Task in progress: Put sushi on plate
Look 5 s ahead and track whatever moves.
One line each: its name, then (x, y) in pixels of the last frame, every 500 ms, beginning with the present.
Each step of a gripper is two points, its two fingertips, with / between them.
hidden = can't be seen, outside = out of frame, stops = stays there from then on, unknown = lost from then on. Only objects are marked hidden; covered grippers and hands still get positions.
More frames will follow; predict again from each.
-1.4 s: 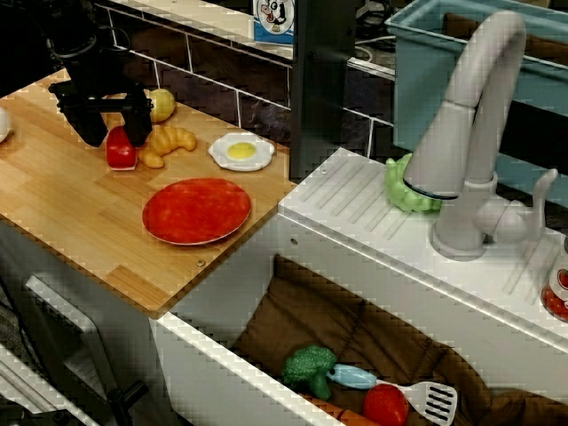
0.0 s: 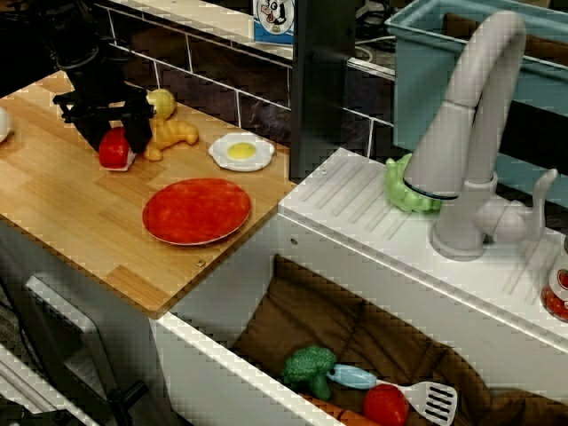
red and white sushi: (117, 148) (96, 143) (62, 154) (78, 154) (94, 153) (110, 152) (110, 177) (119, 200) (135, 202) (163, 193) (202, 217)
red plate: (197, 211) (197, 211) (197, 211) (205, 210) (213, 208) (220, 206) (222, 206) (222, 206) (222, 206) (220, 206) (209, 207)
black robot gripper: (100, 149)/(139, 150) (80, 143)/(122, 145) (47, 151)/(91, 156) (64, 150)/(107, 159) (81, 149)/(122, 162) (99, 148)/(138, 165) (97, 173)/(139, 183) (105, 196)/(149, 205) (121, 199)/(165, 209) (140, 188)/(184, 196) (140, 193)/(188, 197)

